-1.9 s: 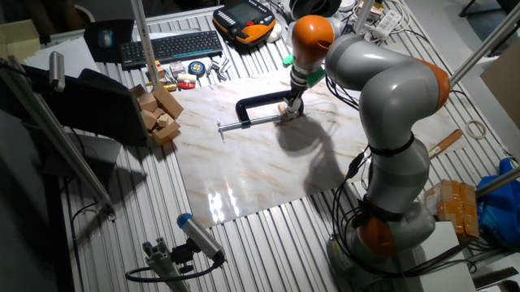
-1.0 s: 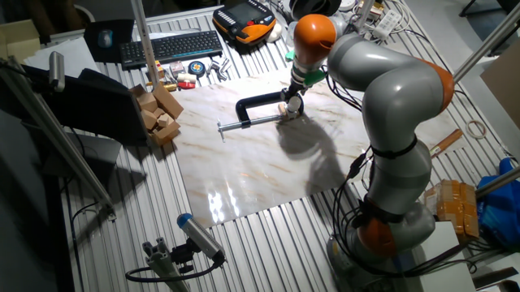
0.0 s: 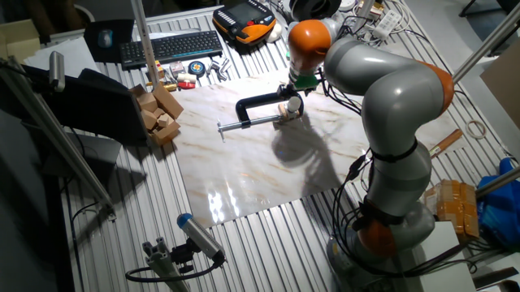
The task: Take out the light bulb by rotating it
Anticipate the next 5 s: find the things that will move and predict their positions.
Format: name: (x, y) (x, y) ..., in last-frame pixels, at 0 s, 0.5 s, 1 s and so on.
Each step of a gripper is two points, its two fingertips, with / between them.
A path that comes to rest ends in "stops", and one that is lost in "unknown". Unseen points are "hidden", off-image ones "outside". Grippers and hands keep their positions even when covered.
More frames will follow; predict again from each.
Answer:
gripper: (284, 99)/(304, 96) (284, 98)/(304, 98) (286, 97)/(302, 100) (286, 96)/(302, 101) (286, 95)/(301, 102) (287, 94)/(301, 103) (289, 94)/(300, 105) (290, 94)/(299, 106) (291, 93)/(298, 107) stops

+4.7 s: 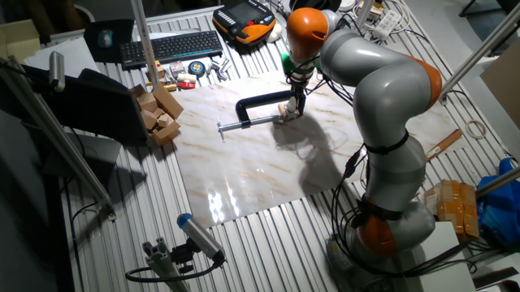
gripper: (293, 91)/(297, 108) (295, 91)/(295, 108) (296, 91)/(293, 108) (298, 92)/(292, 107) (298, 95)/(291, 106) (299, 95)/(289, 105) stops

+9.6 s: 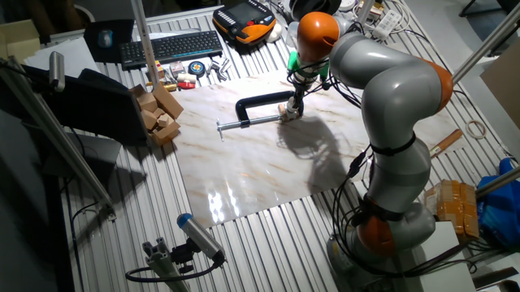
white light bulb: (292, 105) (292, 105) (292, 105) (293, 103) (293, 101) (300, 98) (307, 97) (312, 98) (315, 98) (318, 98) (323, 98)
gripper: (295, 98)/(294, 107) (295, 98)/(295, 107) (294, 98)/(295, 107) (294, 96)/(295, 105) (295, 94)/(297, 103) (302, 90)/(305, 100) (308, 90)/(312, 99) (312, 91)/(317, 100) (314, 92)/(320, 101) (317, 92)/(323, 100) (321, 91)/(327, 100)

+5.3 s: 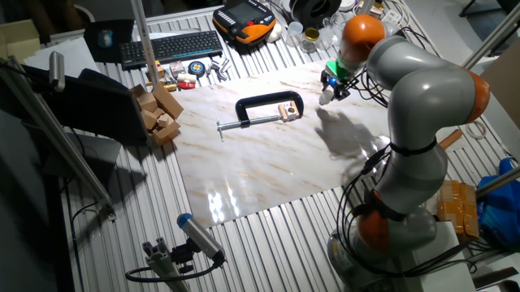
white light bulb: (326, 98) (328, 97) (330, 99) (330, 100) (329, 100) (328, 100) (327, 101) (328, 102) (335, 101) (341, 101) (344, 101)

